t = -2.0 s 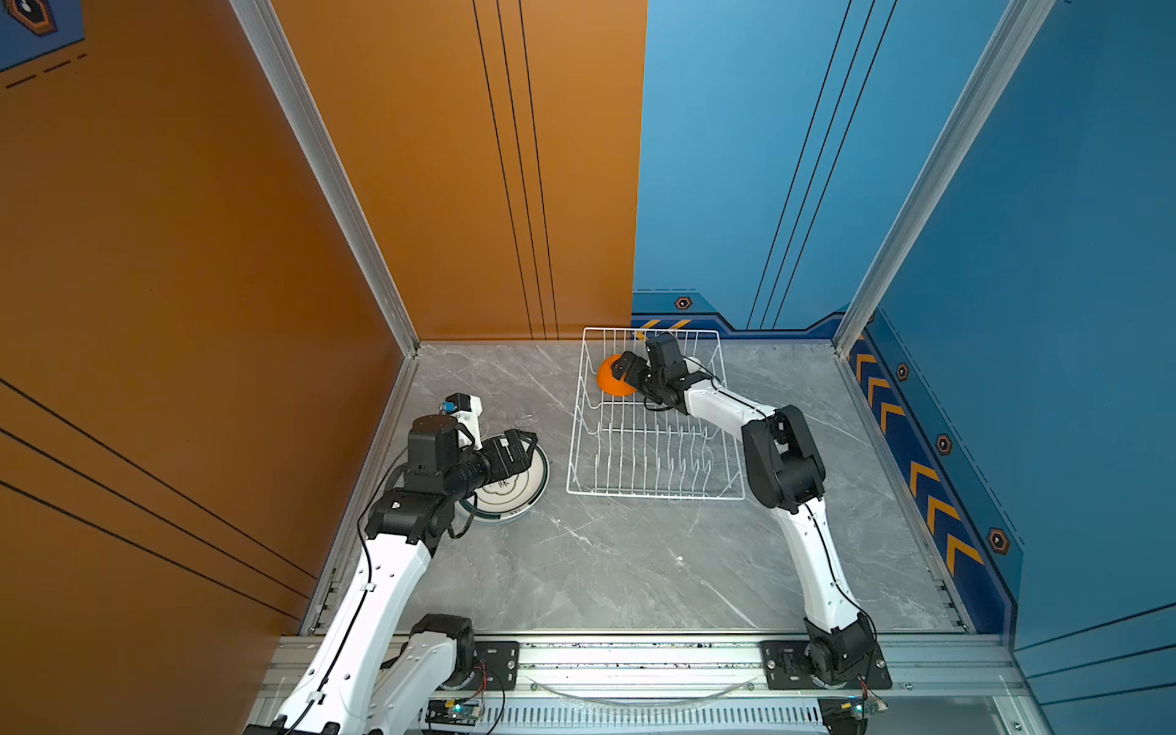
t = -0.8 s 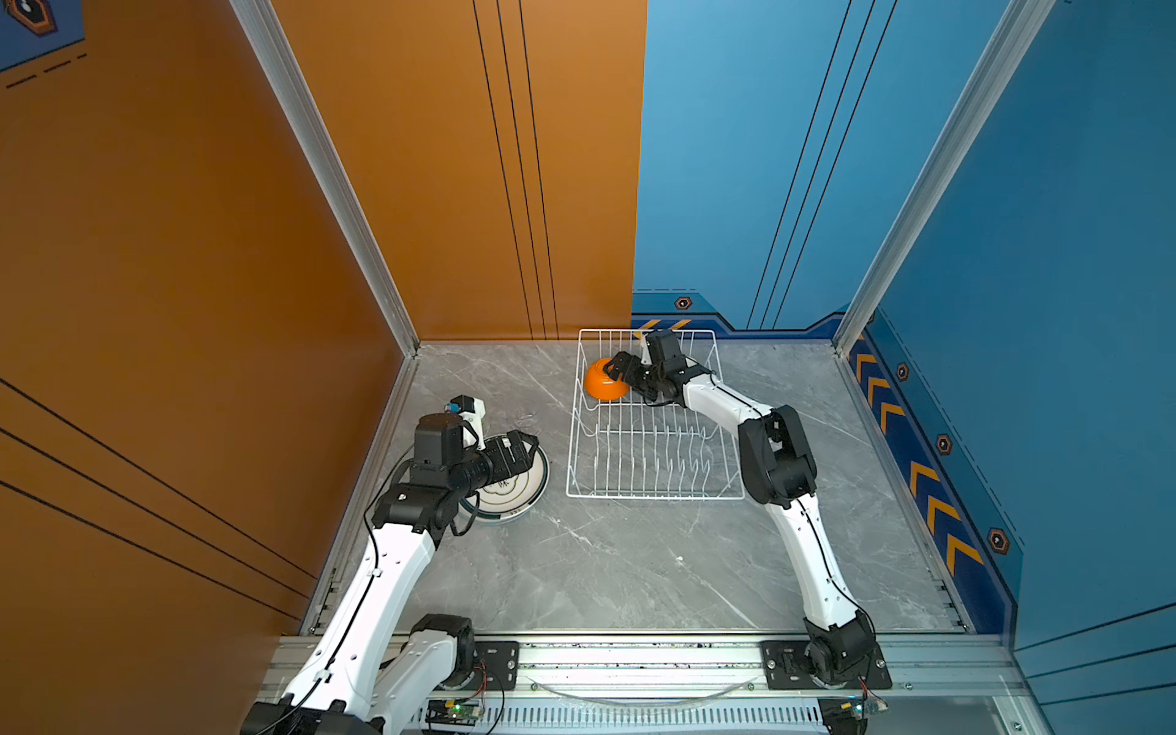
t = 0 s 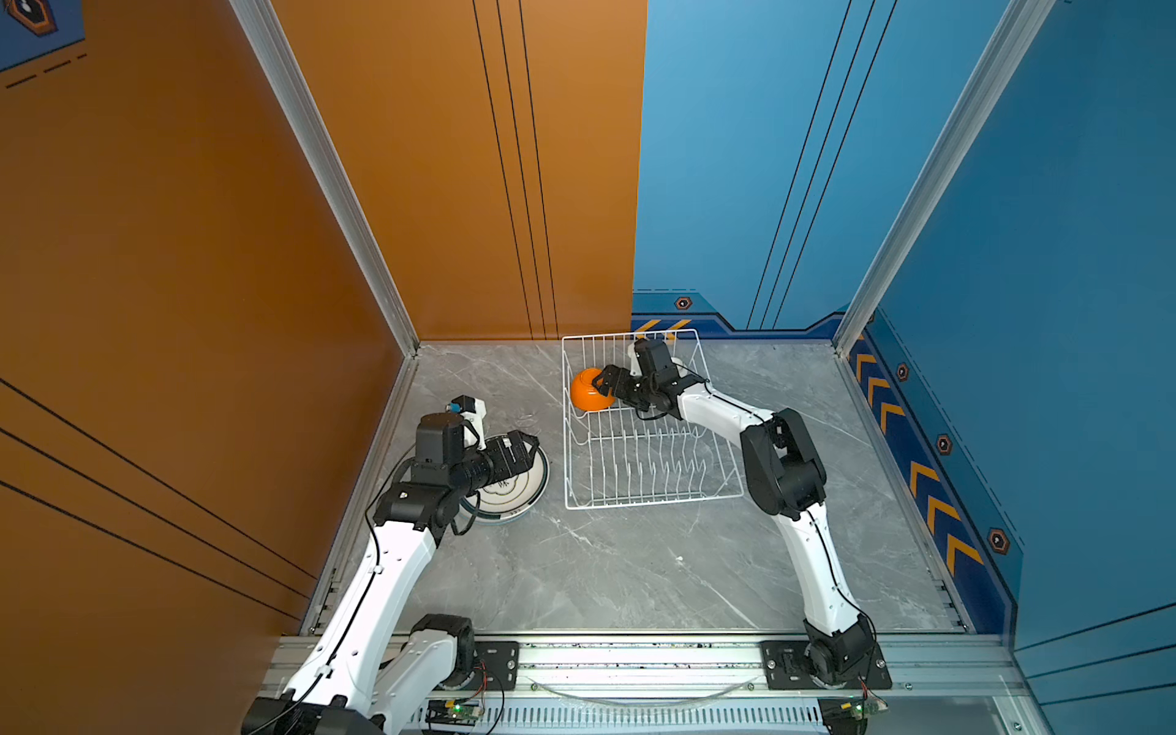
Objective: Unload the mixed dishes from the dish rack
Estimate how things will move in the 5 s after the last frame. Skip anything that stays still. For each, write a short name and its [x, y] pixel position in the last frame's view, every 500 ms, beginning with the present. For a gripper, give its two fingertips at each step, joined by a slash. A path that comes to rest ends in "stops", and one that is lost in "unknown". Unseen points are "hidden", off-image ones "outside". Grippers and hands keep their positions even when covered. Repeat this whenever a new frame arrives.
white wire dish rack: [641, 424] [641, 424] [643, 424] [647, 428] [658, 447] [664, 469] stops
orange bowl with white inside: [592, 390] [592, 390] [594, 390] [595, 393] [601, 410] [605, 428] [606, 432] [606, 430] stops
pinkish-grey patterned bowl: [674, 371] [674, 371] [674, 371] [674, 375] [682, 390] [691, 411] hidden hidden hidden hidden hidden
robot's right gripper: [594, 382]/[622, 394] [615, 407]/[648, 411] [634, 424]/[668, 421] [639, 434]/[664, 429] [651, 454]/[672, 451] [655, 480]/[683, 475] [634, 437]/[665, 438] [618, 441]/[645, 445] [607, 422]/[634, 429] stops

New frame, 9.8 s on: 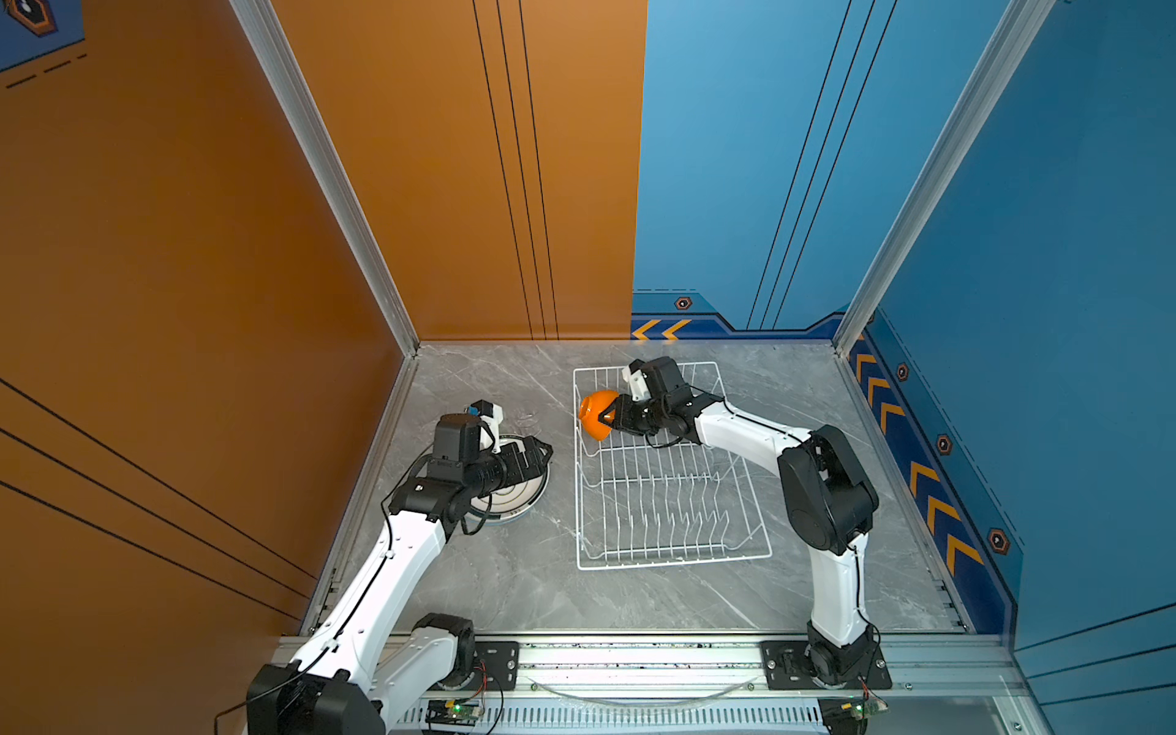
orange bowl with white inside: [601, 413] [599, 409] [608, 410] [590, 416] [571, 422] [542, 452] [530, 485] hidden hidden hidden [549, 521]
robot's left gripper: [513, 463]/[551, 450] [513, 463]/[551, 450] [513, 463]/[551, 450] [509, 464]/[548, 451] [469, 462]/[513, 443] [411, 463]/[453, 429] [412, 460]/[452, 427] stops
robot's right gripper: [599, 418]/[609, 421] [592, 406]/[602, 409] [593, 403]/[596, 404] [604, 407]/[606, 407] [563, 424]/[565, 423] [532, 468]/[534, 466] [517, 508]/[519, 506] [523, 527]/[525, 525] [537, 534]/[539, 532] [549, 532]/[551, 531] [537, 545]/[558, 526]

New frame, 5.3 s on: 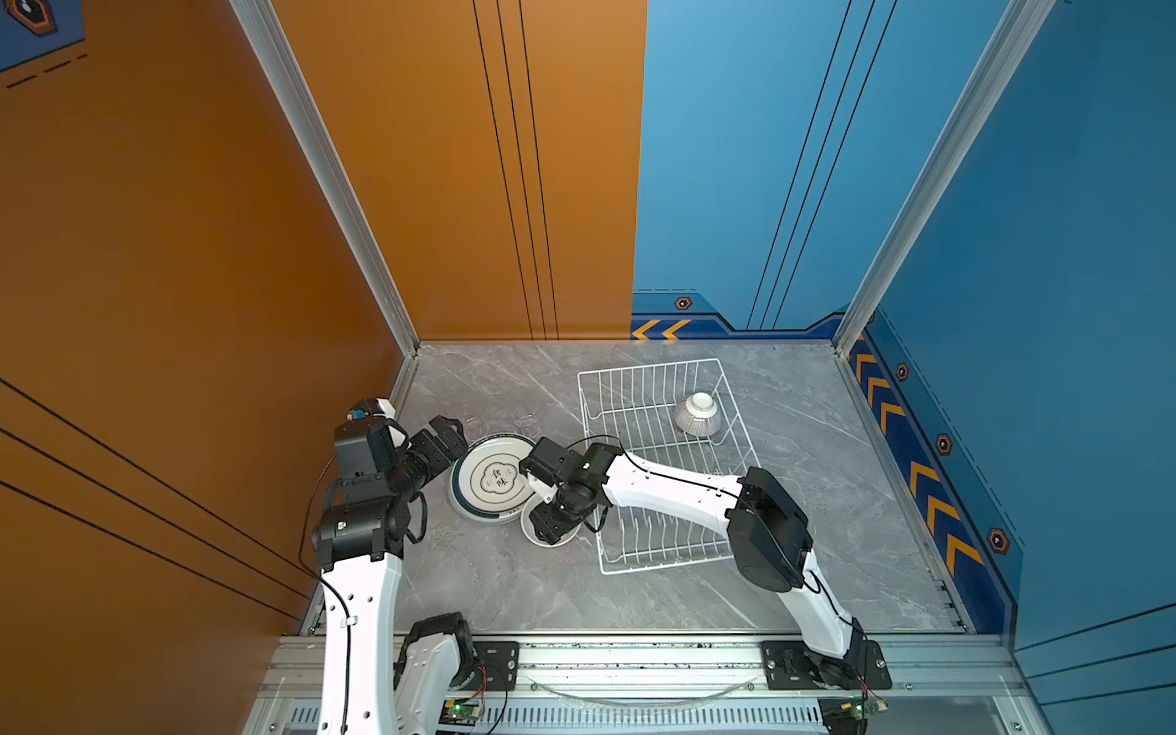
robot's left gripper: [418, 455]/[459, 424] [420, 452]/[461, 423] [455, 439]/[495, 416] [534, 430]/[577, 421] [615, 414]/[657, 411] [655, 418]/[691, 406] [668, 420]/[701, 405] [674, 424]/[705, 405] [678, 423]/[707, 403] [686, 420]/[714, 399] [692, 406]/[721, 386]
robot's right gripper: [540, 535]/[561, 518] [543, 453]/[567, 442] [628, 411]/[653, 408] [677, 419]/[704, 421] [720, 425]/[754, 435] [736, 431]/[773, 447] [737, 434]/[774, 451] [736, 437]/[773, 454] [743, 435]/[779, 455] [739, 438]/[774, 458] [735, 440]/[770, 460]

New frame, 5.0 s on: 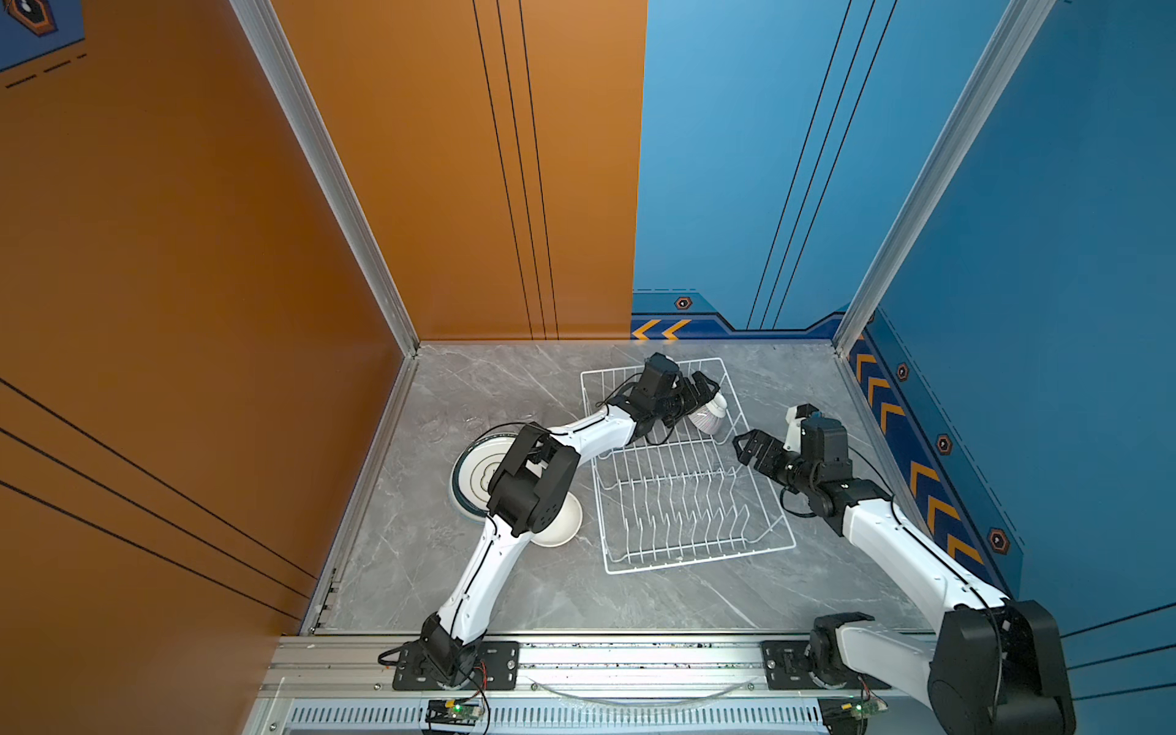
pinkish-grey patterned bowl: [706, 413] [708, 411] [710, 409] [712, 407] [707, 409] [692, 407] [682, 401] hidden hidden hidden hidden
robot's left gripper: [692, 406]/[721, 386] [702, 401]/[724, 384] [709, 401]/[721, 392] [720, 391]/[725, 389] [721, 394]/[724, 392] [713, 396]/[716, 395] [688, 390]/[693, 390] [605, 426]/[610, 427] [554, 495]/[559, 496] [556, 507]/[561, 507] [559, 512]/[564, 513]

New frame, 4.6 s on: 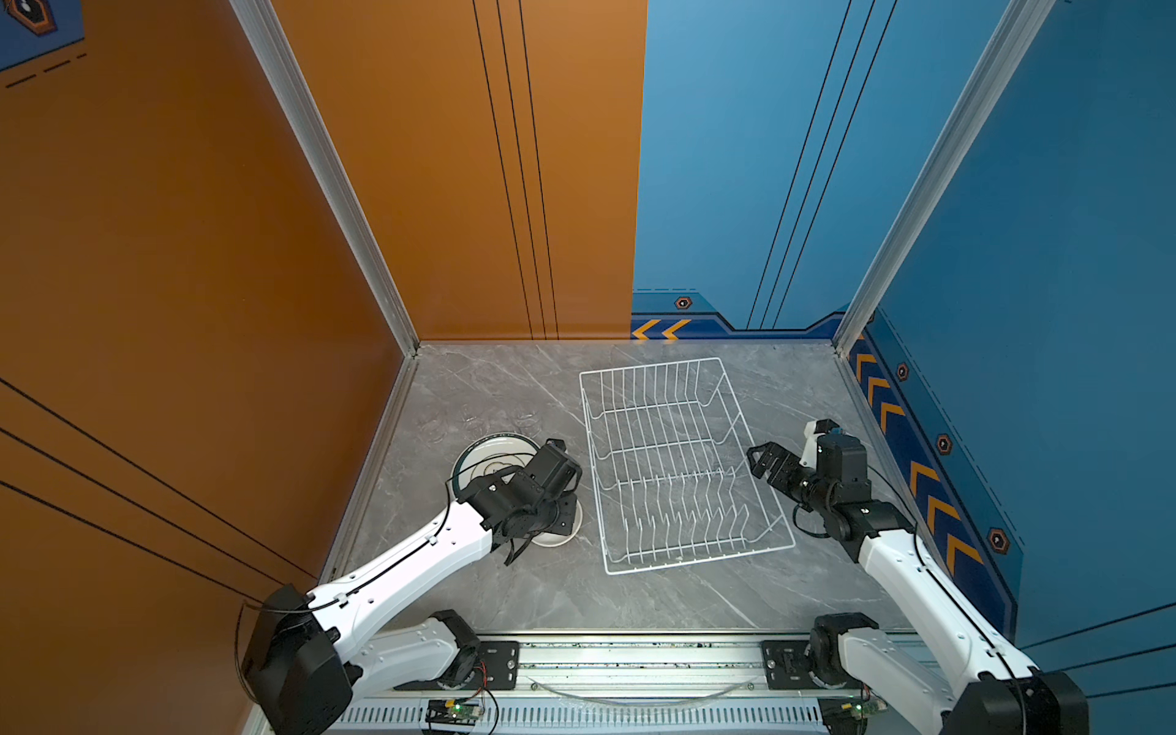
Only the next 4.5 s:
robot's left gripper: [557, 509]/[562, 510] [559, 510]/[566, 512] [544, 500]/[583, 507] [518, 474]/[568, 477] [482, 440]/[529, 427] [476, 443]/[522, 431] [442, 441]/[488, 430] [445, 452]/[491, 444] stops
robot's right gripper: [749, 452]/[785, 475] [749, 454]/[785, 477] [749, 456]/[785, 480] [741, 454]/[775, 478] [710, 457]/[746, 475] [739, 435]/[779, 454] [797, 430]/[845, 453] [816, 447]/[862, 474] [805, 437]/[852, 459] [780, 433]/[828, 445]

